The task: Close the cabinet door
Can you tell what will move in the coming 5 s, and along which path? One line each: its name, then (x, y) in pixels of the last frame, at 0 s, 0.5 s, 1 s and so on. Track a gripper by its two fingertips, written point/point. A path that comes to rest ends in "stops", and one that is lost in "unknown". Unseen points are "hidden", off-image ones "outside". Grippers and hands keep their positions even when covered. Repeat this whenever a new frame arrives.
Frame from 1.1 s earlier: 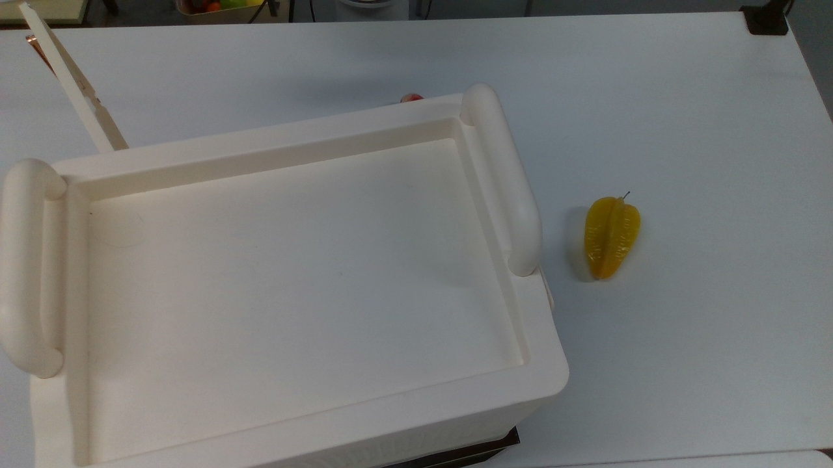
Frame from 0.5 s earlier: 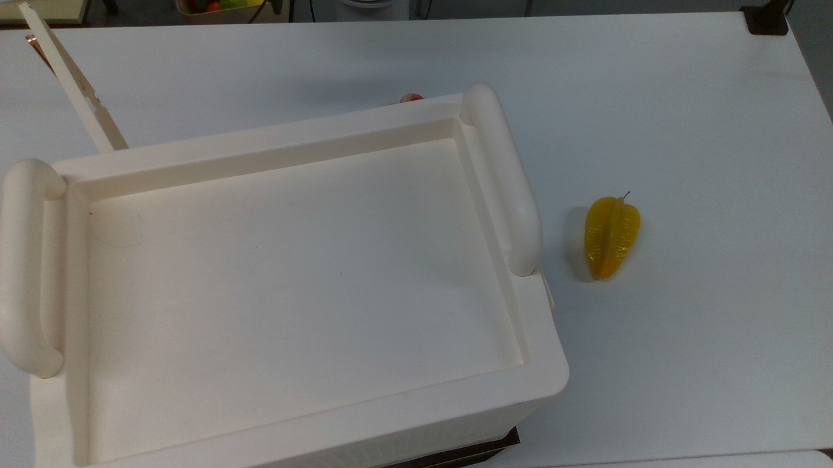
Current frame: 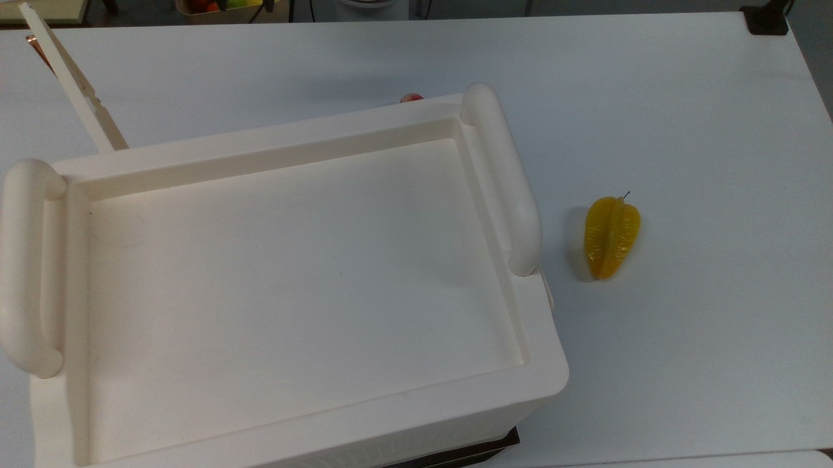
white cabinet door: (91, 114) (91, 114) (91, 114) (91, 114) (91, 114) (91, 114) (186, 112) (232, 122) (261, 141) (286, 169) hidden
black robot gripper: outside outside outside outside outside (0, 97)/(6, 95) (89, 104)/(99, 100) (178, 75)/(189, 72) (276, 91)/(287, 87) (343, 133)/(354, 131) (370, 177)/(380, 176)

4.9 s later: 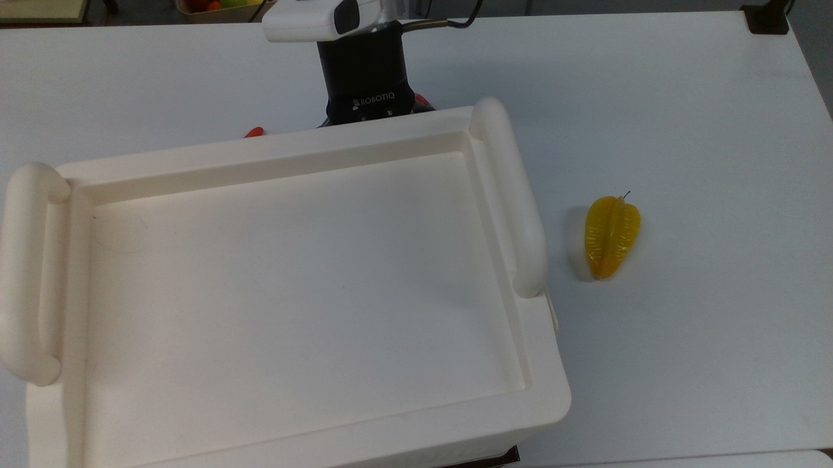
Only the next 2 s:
black robot gripper: (370, 175)/(380, 174) (371, 182)/(381, 180) (362, 143)/(372, 141) (305, 63)/(316, 64) outside

